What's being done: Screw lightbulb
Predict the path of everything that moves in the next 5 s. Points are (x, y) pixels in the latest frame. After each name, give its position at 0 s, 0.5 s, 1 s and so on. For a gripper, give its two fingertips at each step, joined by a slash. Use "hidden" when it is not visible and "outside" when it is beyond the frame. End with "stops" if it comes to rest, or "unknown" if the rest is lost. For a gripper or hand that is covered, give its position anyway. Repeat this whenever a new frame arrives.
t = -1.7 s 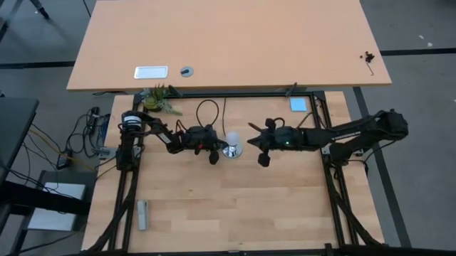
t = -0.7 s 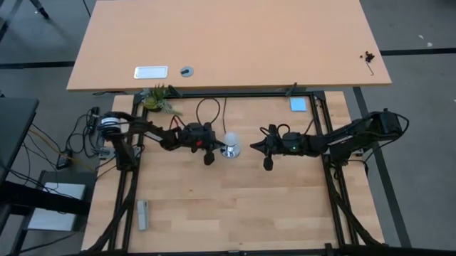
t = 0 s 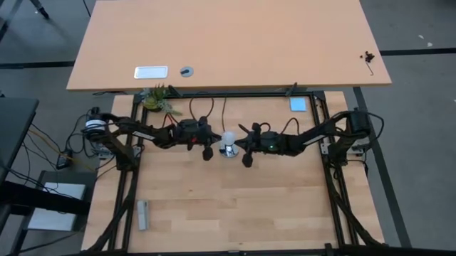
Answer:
white light bulb: (228, 138) (228, 137) (228, 136) (228, 136) (228, 136) (227, 134) (225, 133) (226, 133) (229, 134) (233, 136) (237, 139)
robot's left gripper: (224, 137)/(224, 137) (224, 136)/(224, 136) (218, 138)/(218, 138) (220, 140)/(220, 140) (221, 141)/(221, 141) (220, 142)/(220, 142) (219, 140)/(219, 140) (222, 139)/(222, 139) (222, 140)/(222, 140) (231, 147)/(231, 147) (233, 149)/(233, 149)
robot's right gripper: (234, 142)/(234, 142) (234, 141)/(234, 141) (237, 146)/(237, 146) (236, 149)/(236, 149) (240, 148)/(240, 148) (235, 145)/(235, 144) (225, 134)/(228, 126) (223, 127)/(228, 116) (226, 128)/(231, 118) (234, 133)/(239, 122) (234, 139)/(240, 126)

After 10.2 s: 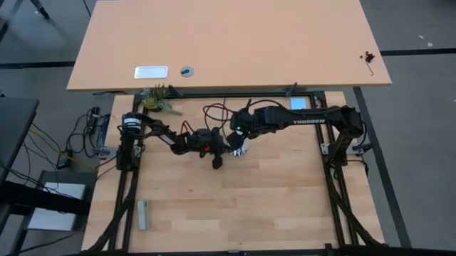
robot's right gripper: (234, 139)/(246, 130) (231, 139)/(242, 130) (235, 143)/(243, 132) (236, 144)/(233, 130) (228, 144)/(239, 134) (235, 146)/(244, 135) (242, 147)/(239, 135) (233, 149)/(237, 134) (232, 142)/(246, 134) (235, 144)/(247, 135) (242, 146)/(240, 134)

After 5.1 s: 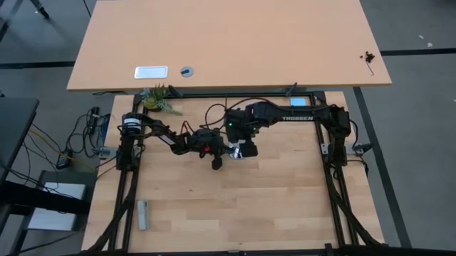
robot's right gripper: (241, 146)/(239, 134) (235, 146)/(246, 136) (236, 147)/(247, 140) (242, 147)/(240, 133) (240, 148)/(244, 134) (232, 142)/(244, 134) (238, 141)/(240, 130) (233, 145)/(231, 132) (227, 142)/(237, 132) (233, 139)/(243, 130) (233, 141)/(232, 131)

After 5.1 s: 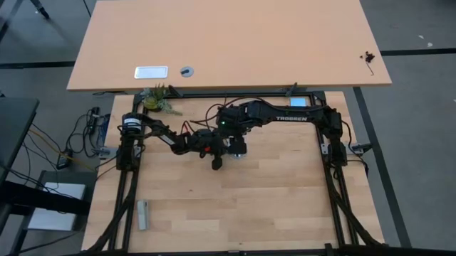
robot's right gripper: (231, 141)/(231, 131) (230, 140)/(235, 128) (234, 143)/(243, 130) (237, 142)/(240, 131) (236, 145)/(235, 132) (234, 145)/(243, 133) (235, 144)/(243, 134) (240, 145)/(237, 133) (234, 143)/(239, 129) (235, 145)/(246, 135) (237, 145)/(240, 135)

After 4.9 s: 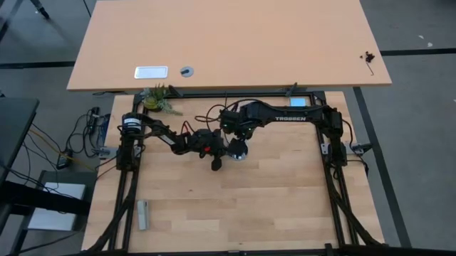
robot's right gripper: (237, 144)/(242, 135) (237, 145)/(236, 128) (234, 146)/(246, 137) (233, 142)/(242, 136) (230, 145)/(229, 131) (228, 147)/(237, 133) (233, 146)/(240, 135) (239, 145)/(234, 133) (229, 140)/(236, 127) (232, 143)/(242, 133) (236, 145)/(239, 134)

